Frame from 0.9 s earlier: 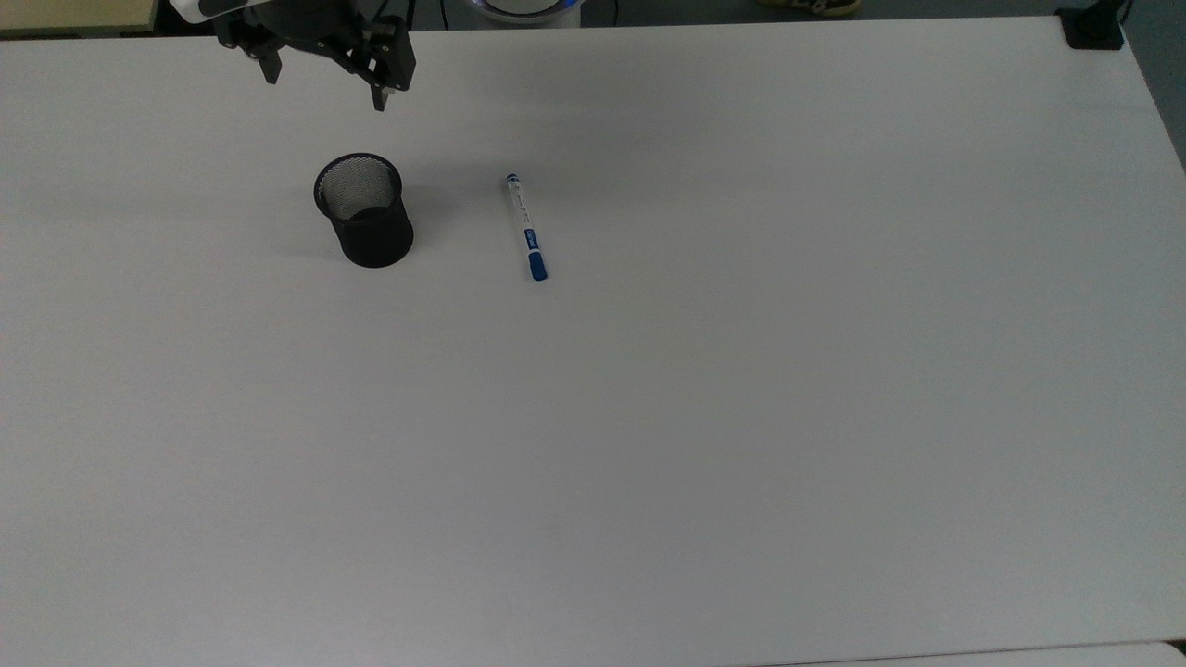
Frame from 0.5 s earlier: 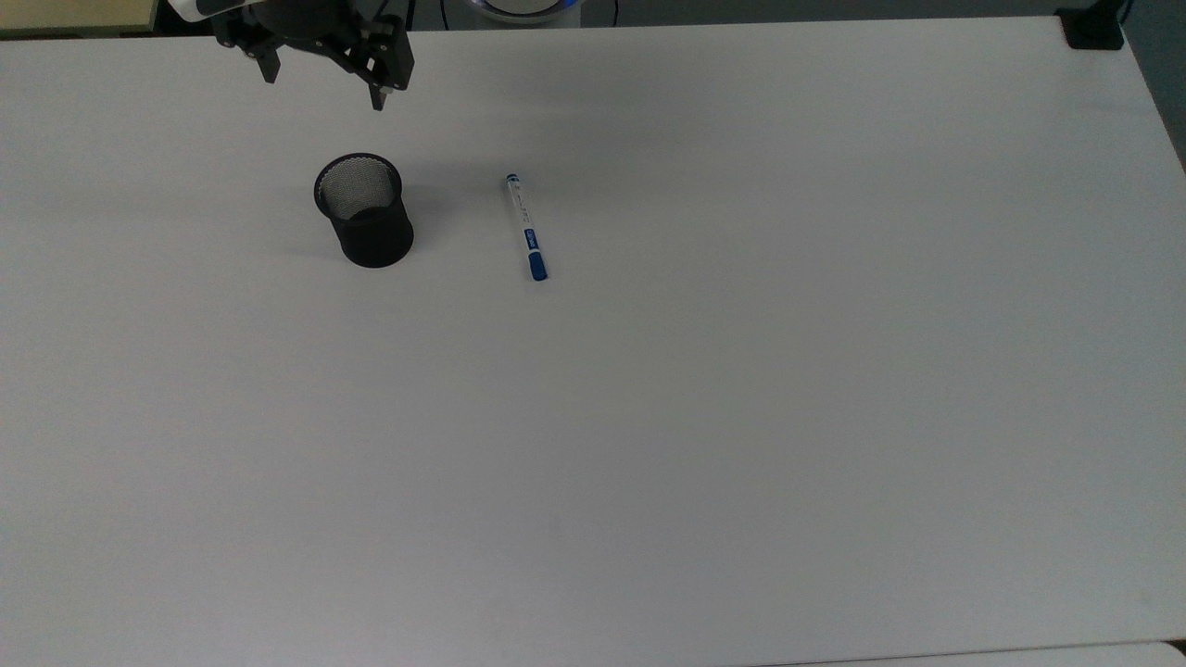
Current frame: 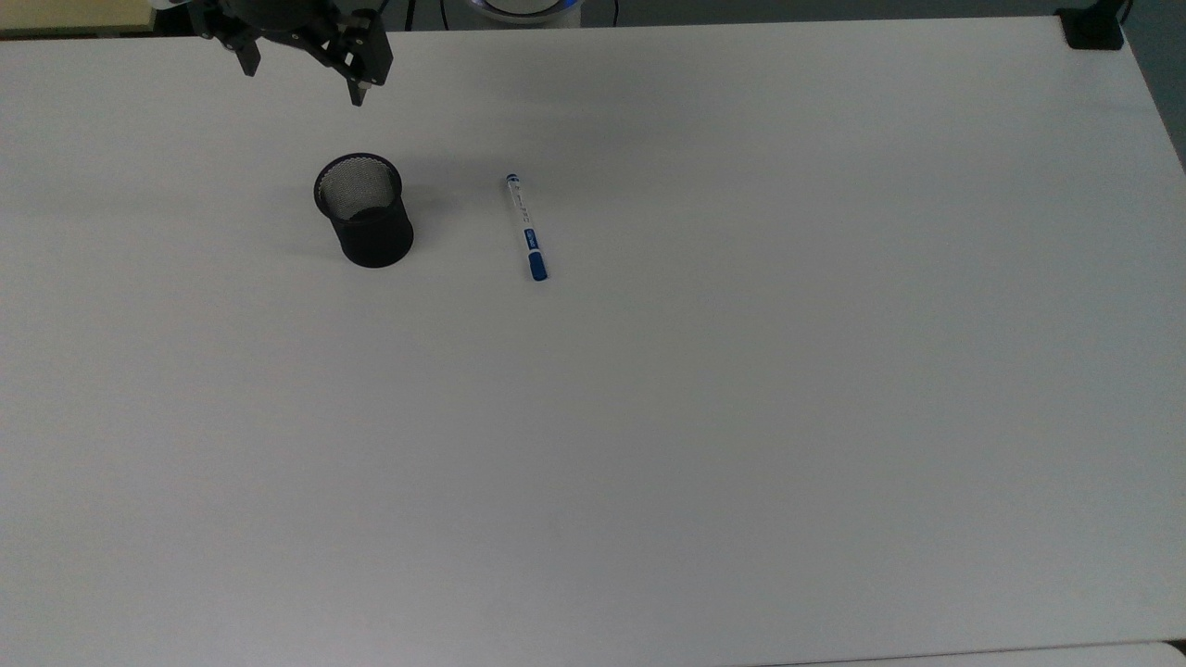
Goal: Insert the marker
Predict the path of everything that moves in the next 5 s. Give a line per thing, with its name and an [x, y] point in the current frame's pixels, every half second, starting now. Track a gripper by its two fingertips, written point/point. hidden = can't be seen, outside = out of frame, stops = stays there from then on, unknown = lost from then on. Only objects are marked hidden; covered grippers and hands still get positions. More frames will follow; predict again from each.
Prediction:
blue and white marker: [526, 228] [526, 228] [526, 228] [526, 228] [526, 228] [526, 228] [526, 228] hidden hidden hidden [493, 208]
gripper: [262, 70]/[357, 96] [255, 65]/[353, 92] [264, 67]/[363, 93] [271, 154]/[366, 180] [377, 181]/[469, 185] [429, 222]/[511, 209] [493, 242]/[556, 225] [518, 248]/[557, 236] [525, 260]/[549, 254] [529, 260]/[544, 255] [501, 243]/[518, 240]

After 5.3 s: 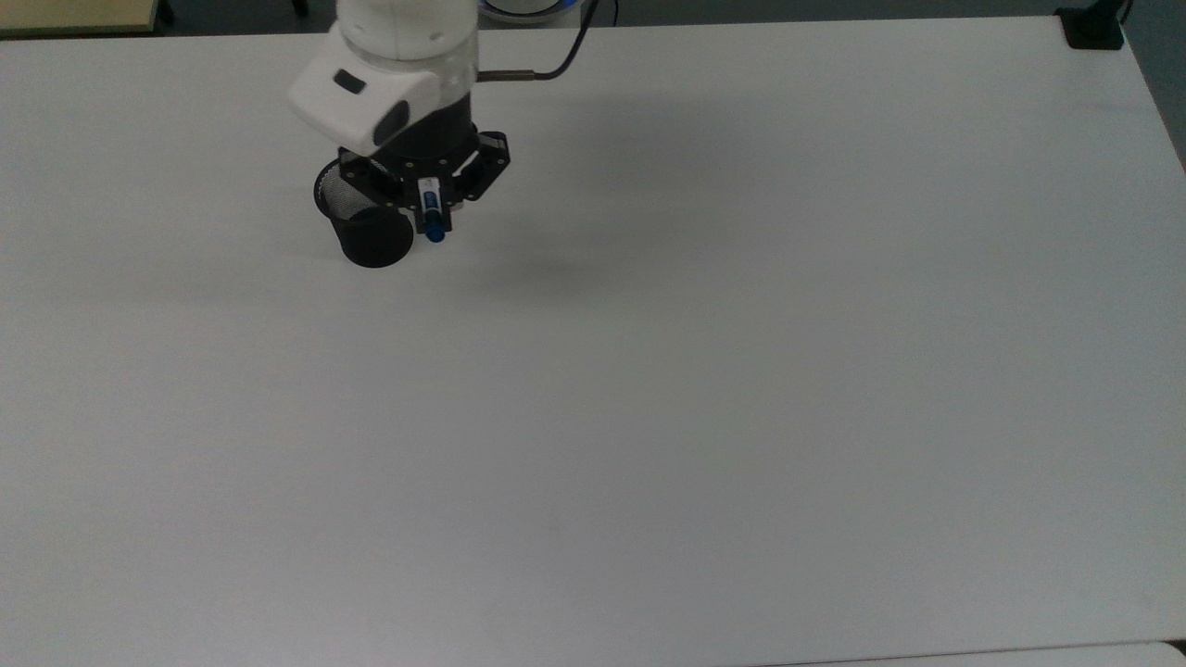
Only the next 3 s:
blue and white marker: [428, 183] [355, 206] stops
gripper: [425, 223]/[444, 221] [347, 240]/[367, 240] [346, 244]/[364, 244] [327, 198]/[346, 199] [314, 191]/[373, 197] [295, 129]/[391, 136] [402, 45]/[504, 44]

